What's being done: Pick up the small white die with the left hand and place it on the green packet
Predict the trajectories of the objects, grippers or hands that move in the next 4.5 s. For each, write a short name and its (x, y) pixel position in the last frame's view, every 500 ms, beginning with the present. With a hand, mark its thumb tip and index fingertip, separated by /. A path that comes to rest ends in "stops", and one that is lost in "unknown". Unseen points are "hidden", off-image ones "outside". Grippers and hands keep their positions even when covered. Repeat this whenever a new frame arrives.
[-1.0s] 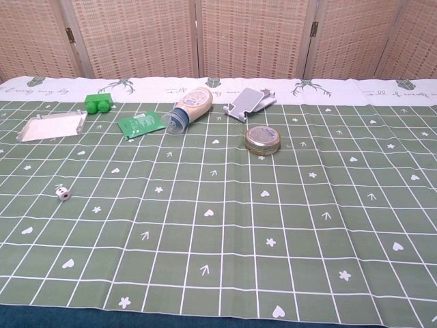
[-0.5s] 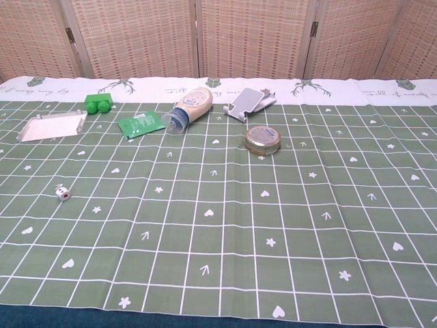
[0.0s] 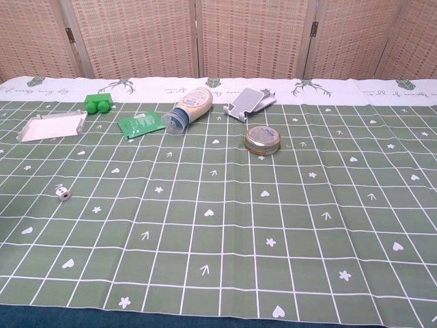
small white die: (63, 194) (63, 194) hidden (63, 194) (63, 193) (62, 192) (68, 186) (106, 112) (128, 123) (138, 130)
left robot hand: outside (53, 172)/(79, 141) (74, 195)/(91, 174) (60, 199)/(73, 180) (59, 195)/(68, 184) (59, 197)/(67, 188) (66, 190)/(68, 180) (106, 118)/(108, 104) (57, 86)/(65, 33) outside

